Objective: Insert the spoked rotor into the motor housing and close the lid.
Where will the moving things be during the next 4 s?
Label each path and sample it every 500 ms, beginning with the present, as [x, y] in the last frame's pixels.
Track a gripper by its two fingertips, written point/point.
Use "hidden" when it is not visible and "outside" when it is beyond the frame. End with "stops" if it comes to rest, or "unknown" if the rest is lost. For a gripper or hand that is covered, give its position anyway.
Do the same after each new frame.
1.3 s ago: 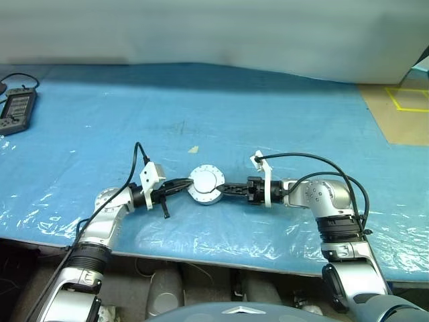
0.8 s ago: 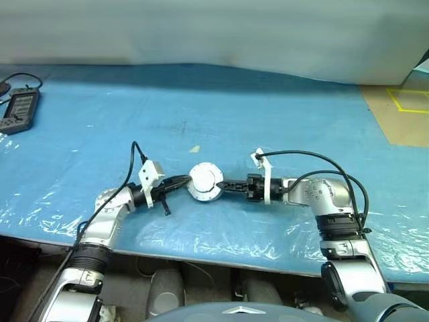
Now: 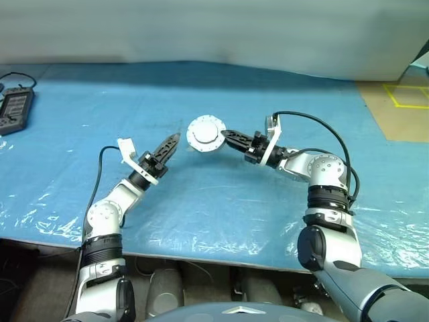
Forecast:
round silver motor housing with lid: [206, 134] [199, 134] [192, 142] [191, 143] [168, 136] [137, 126] [135, 126] [132, 127] [129, 129]
left gripper: [180, 133]/[179, 137] [187, 131]/[186, 143] [192, 127]/[191, 146] [190, 131]/[189, 148] [163, 124]/[165, 139] [130, 112]/[132, 127] [112, 104]/[102, 121] [137, 123]/[117, 123] [203, 170]/[192, 146]
right gripper: [221, 132]/[222, 137] [216, 131]/[217, 137] [209, 138]/[210, 144] [208, 137]/[210, 144] [213, 133]/[215, 138] [219, 129]/[221, 131] [219, 130]/[221, 132] [230, 135]/[236, 131] [247, 148]/[257, 135]

